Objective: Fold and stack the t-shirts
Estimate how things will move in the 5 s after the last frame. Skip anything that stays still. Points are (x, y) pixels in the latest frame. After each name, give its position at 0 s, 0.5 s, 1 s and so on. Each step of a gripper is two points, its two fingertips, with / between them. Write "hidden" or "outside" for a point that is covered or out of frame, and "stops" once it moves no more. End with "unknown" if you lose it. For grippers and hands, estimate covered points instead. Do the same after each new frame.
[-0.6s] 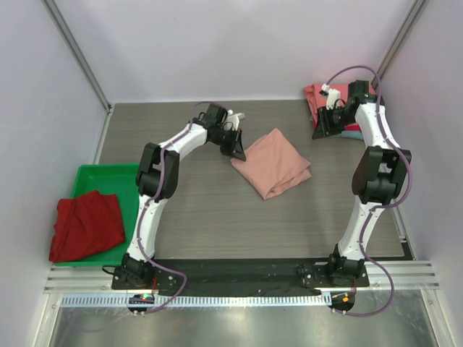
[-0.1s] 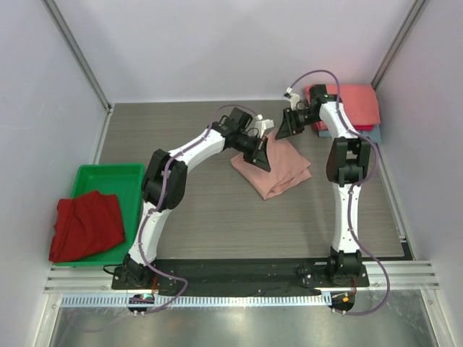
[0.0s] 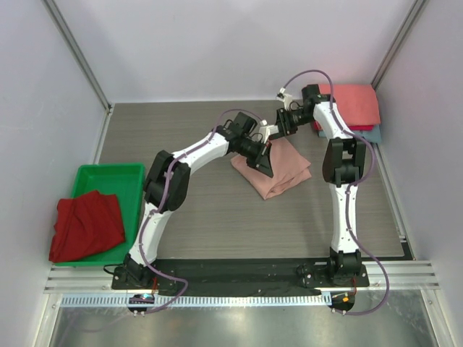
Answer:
folded dusty pink t-shirt: (272, 164) (272, 164) (272, 164) (272, 164) (272, 164) (272, 164) (271, 165) (271, 162) (270, 158) (269, 154) (268, 153)
robot's left gripper: (273, 176)/(273, 176) (272, 187)/(272, 187) (274, 193)/(274, 193) (260, 130)/(266, 132) (234, 144)/(241, 143) (231, 154)/(238, 153) (235, 161)/(241, 160) (236, 170)/(243, 169) (240, 180)/(248, 180) (231, 146)/(239, 144) (237, 147)/(243, 145)
robot's right gripper: (270, 139)/(272, 138) (268, 139)/(270, 139) (264, 130)/(267, 130) (283, 109)/(288, 110) (287, 161)/(290, 166) (295, 179)/(299, 182) (299, 179)/(304, 182) (296, 151)/(300, 154) (294, 140)/(299, 143) (300, 140)/(309, 151) (294, 143)/(300, 156)

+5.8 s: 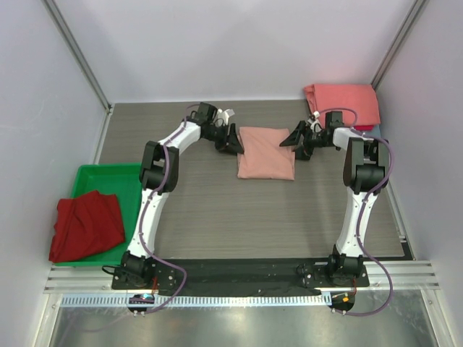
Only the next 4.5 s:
folded dusty pink t-shirt: (267, 153) (265, 153) (270, 150) (299, 133) (319, 111) (338, 102) (344, 104) stops
robot's left gripper: (239, 155)/(244, 153) (243, 156)/(248, 155) (243, 156)/(248, 155) (243, 157)/(248, 156) (244, 159)/(249, 159) (250, 164)/(255, 164) (250, 165)/(256, 166) (251, 167)/(257, 167) (245, 154)/(255, 157) (220, 115)/(240, 123)
robot's right gripper: (280, 147)/(287, 157) (275, 148)/(280, 154) (281, 149)/(281, 149) (310, 123)/(310, 123) (322, 96)/(323, 96) (353, 86)/(354, 86) (359, 95)/(360, 95) (369, 94)/(370, 94) (363, 76)/(388, 75) (304, 114)/(326, 112)

